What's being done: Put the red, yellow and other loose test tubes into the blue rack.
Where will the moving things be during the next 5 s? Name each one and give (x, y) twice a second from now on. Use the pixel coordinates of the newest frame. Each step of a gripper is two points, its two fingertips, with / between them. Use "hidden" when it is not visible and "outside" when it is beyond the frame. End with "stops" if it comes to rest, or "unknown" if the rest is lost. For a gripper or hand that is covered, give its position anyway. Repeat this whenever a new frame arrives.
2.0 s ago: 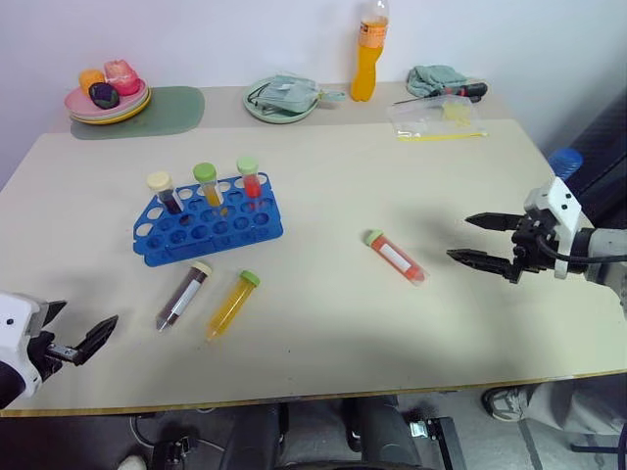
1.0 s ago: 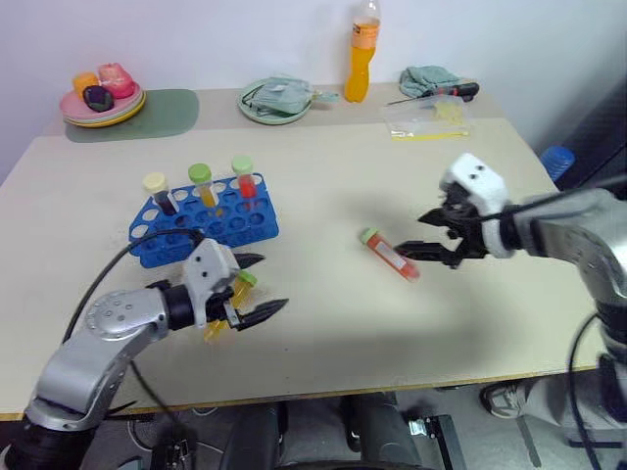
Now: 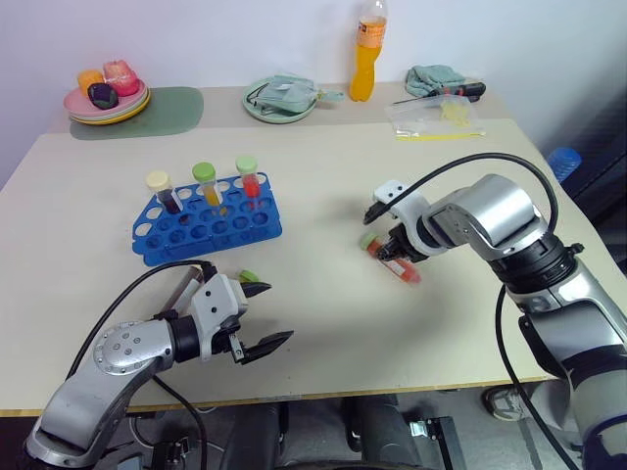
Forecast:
red test tube with pale green cap: (392, 259) (327, 198) (283, 174) (259, 186) (256, 193) (252, 202) (254, 209) stops
yellow test tube with green cap: (232, 305) (228, 305) (228, 305) (228, 305) (228, 305) (228, 305) (228, 305) (228, 305) (229, 305) (230, 305) (220, 286)
left gripper: (272, 286)/(294, 332) (226, 266)/(257, 301) (190, 258)/(228, 283) (168, 248)/(212, 265) (169, 247)/(212, 265) (169, 246)/(213, 264) (171, 247)/(215, 264) (175, 239)/(217, 263) (203, 286)/(236, 313) (226, 291)/(258, 304) (218, 272)/(238, 279)
right gripper: (393, 243)/(378, 255) (330, 183)/(317, 199) (287, 158)/(272, 169) (265, 170)/(249, 178) (260, 173)/(242, 186) (254, 177)/(233, 195) (239, 150)/(206, 185) (304, 198)/(290, 247) (327, 243)/(327, 298) (328, 251)/(328, 307) (326, 248)/(324, 305)

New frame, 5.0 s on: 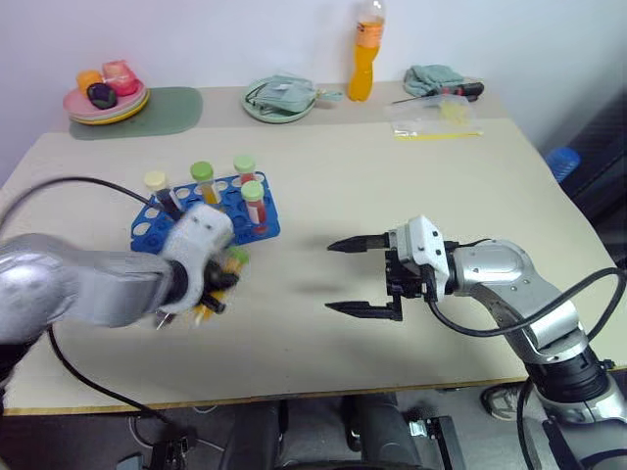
yellow test tube with green cap: (220, 286) (196, 176) (215, 194) (225, 196) (225, 201) (225, 207) (221, 210) (216, 213) (213, 215) (215, 215) (220, 214)
dark test tube with cream cap: (182, 295) (190, 292) hidden (187, 292) (187, 292) (187, 292) (185, 292) (183, 293) (181, 293) (174, 269) (169, 226)
left gripper: (218, 272)/(238, 279) (182, 163)/(208, 163) (202, 179)/(224, 179) (214, 181)/(235, 182) (212, 187)/(234, 188) (212, 194)/(234, 194) (197, 221)/(225, 227) (181, 256)/(212, 268) (173, 276)/(204, 290) (169, 256)/(190, 266) (157, 215)/(183, 219)
right gripper: (326, 248)/(324, 305) (327, 226)/(303, 261) (328, 221)/(302, 256) (329, 220)/(303, 256) (329, 220)/(303, 256) (329, 220)/(304, 256) (326, 219)/(302, 257) (322, 218)/(301, 259) (320, 221)/(300, 263) (320, 223)/(299, 266) (318, 226)/(298, 268)

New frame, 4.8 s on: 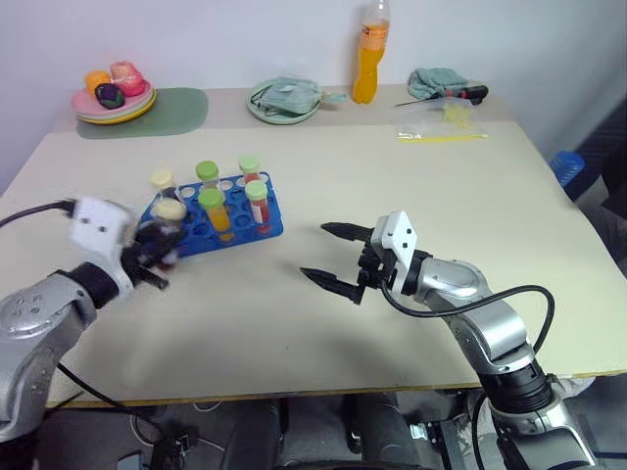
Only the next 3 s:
dark test tube with cream cap: (168, 235) (170, 213) (172, 207) (170, 210) (170, 213) (173, 219) (176, 218)
left gripper: (157, 224)/(183, 232) (158, 200)/(182, 198) (160, 193)/(185, 188) (158, 197)/(181, 191) (158, 201)/(180, 194) (136, 202)/(195, 205) (85, 267)/(139, 284)
right gripper: (320, 226)/(300, 268) (315, 225)/(295, 267) (313, 225)/(293, 267) (313, 226)/(293, 267) (313, 226)/(293, 268) (316, 228)/(296, 270) (432, 210)/(408, 243)

